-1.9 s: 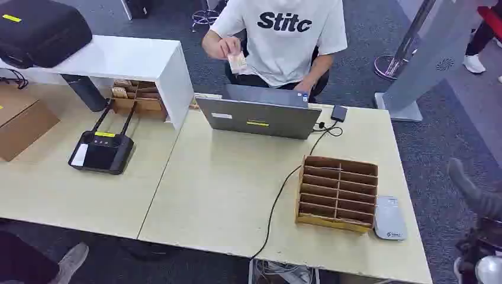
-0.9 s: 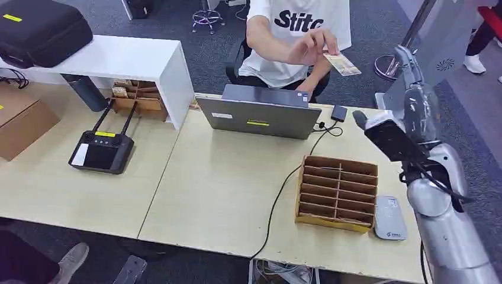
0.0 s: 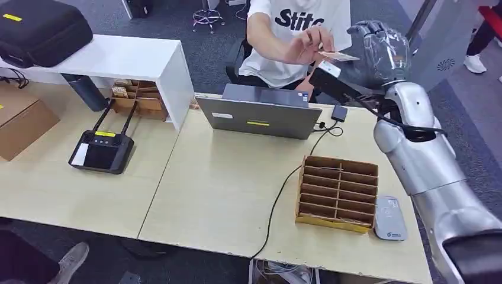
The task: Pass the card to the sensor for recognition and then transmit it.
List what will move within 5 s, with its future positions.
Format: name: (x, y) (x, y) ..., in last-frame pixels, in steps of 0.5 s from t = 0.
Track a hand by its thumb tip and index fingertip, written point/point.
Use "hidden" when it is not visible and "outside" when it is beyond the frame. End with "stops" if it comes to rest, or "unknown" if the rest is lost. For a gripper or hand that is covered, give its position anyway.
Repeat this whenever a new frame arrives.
printed card: (339, 56) (348, 35) (374, 52) (399, 69) (420, 88) (438, 116) (451, 157) (448, 198) (416, 202) (403, 206) (397, 211)
robot hand: (326, 69)/(349, 31) (357, 45)/(362, 31) (384, 60)/(390, 48) (411, 75)/(419, 66) (431, 93)/(441, 85) (447, 123)/(459, 115) (460, 165)/(472, 158) (457, 207)/(470, 201) (424, 210)/(435, 203) (413, 213)/(423, 206) (408, 218)/(416, 211)
human hand on the left: (320, 54)/(330, 51) (330, 38)/(340, 30) (291, 53)/(295, 50) (252, 68)/(250, 70) (233, 74)/(229, 78) stops

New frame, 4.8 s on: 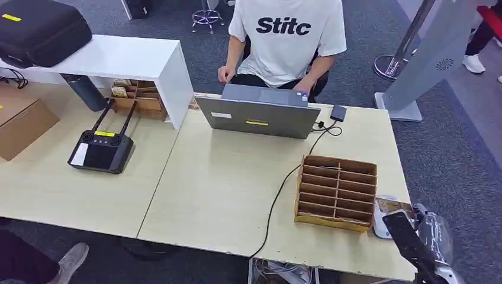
printed card: (395, 209) (398, 215) (401, 221) (409, 218) (437, 164) (430, 86) (378, 36) (356, 38) (345, 44) (309, 55) (259, 66)
robot hand: (407, 215)/(415, 208) (408, 221)/(417, 215) (409, 228)/(418, 222) (416, 226)/(425, 220) (446, 175)/(455, 166) (440, 95)/(449, 83) (394, 44)/(399, 28) (366, 46)/(372, 30) (353, 51)/(357, 34) (348, 46)/(363, 22) (361, 72)/(421, 27)
human hand on the left: (232, 75)/(227, 80) (232, 75)/(227, 80) (232, 75)/(227, 80) (232, 75)/(227, 80) (239, 64)/(234, 70) (266, 45)/(266, 49) (300, 39)/(305, 40) (321, 41)/(329, 37) (327, 45)/(335, 39) (297, 53)/(302, 51) (237, 73)/(233, 77)

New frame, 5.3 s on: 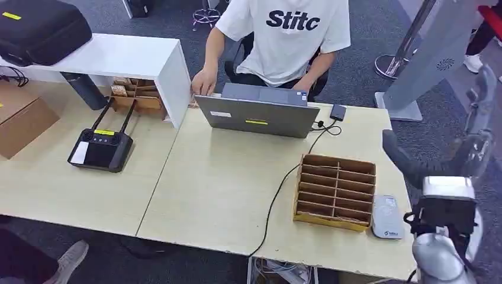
robot hand: (387, 133)/(486, 67) (411, 190)/(499, 155) (391, 193)/(453, 151) (372, 197)/(407, 147) (365, 200)/(390, 149) (366, 208)/(393, 158) (388, 225)/(411, 173) (389, 234)/(404, 182) (369, 230)/(379, 183) (360, 233)/(371, 183) (353, 235)/(366, 185)
human hand on the left: (209, 94)/(198, 97) (206, 96)/(195, 99) (218, 85)/(211, 88) (231, 74)/(226, 77) (242, 81)/(237, 87) (246, 85)/(240, 91) stops

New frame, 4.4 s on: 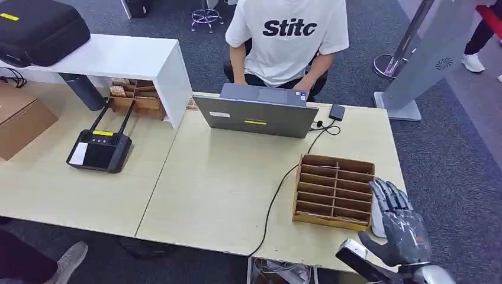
robot hand: (362, 233)/(372, 183) (354, 235)/(367, 185) (347, 236)/(362, 187) (341, 235)/(358, 187) (337, 231)/(356, 185) (337, 231)/(355, 186) (344, 227)/(361, 188) (351, 225)/(364, 195) (356, 229)/(359, 217) (357, 230)/(360, 216) (362, 221)/(363, 209)
human hand on the right: (292, 89)/(295, 96) (292, 89)/(295, 96) (292, 89)/(295, 96) (292, 89)/(295, 96) (292, 89)/(295, 96) (292, 89)/(295, 96) (292, 89)/(295, 96) (292, 89)/(295, 96) (292, 88)/(294, 95) (290, 82)/(290, 89) (307, 71)/(307, 78)

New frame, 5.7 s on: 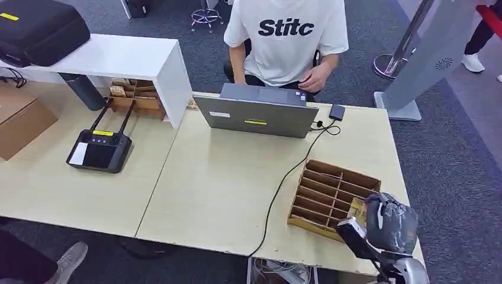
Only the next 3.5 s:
yellow printed card: (358, 213) (373, 160) (387, 108) (372, 92) (356, 75) (347, 65) hidden hidden
robot hand: (366, 213)/(368, 200) (390, 155)/(388, 144) (413, 97)/(408, 88) (391, 84)/(387, 75) (369, 72)/(367, 61) (361, 58)/(365, 46) (374, 40)/(392, 27) (388, 23)/(419, 8)
human hand on the left: (246, 86)/(241, 92) (271, 69)/(270, 75) (295, 53)/(299, 57) (311, 58)/(316, 61) (327, 63)/(333, 65) (317, 71)/(322, 73) (268, 81)/(267, 86) (219, 92)/(212, 98)
human hand on the right: (301, 78)/(299, 86) (299, 84)/(300, 91) (297, 89)/(301, 97) stops

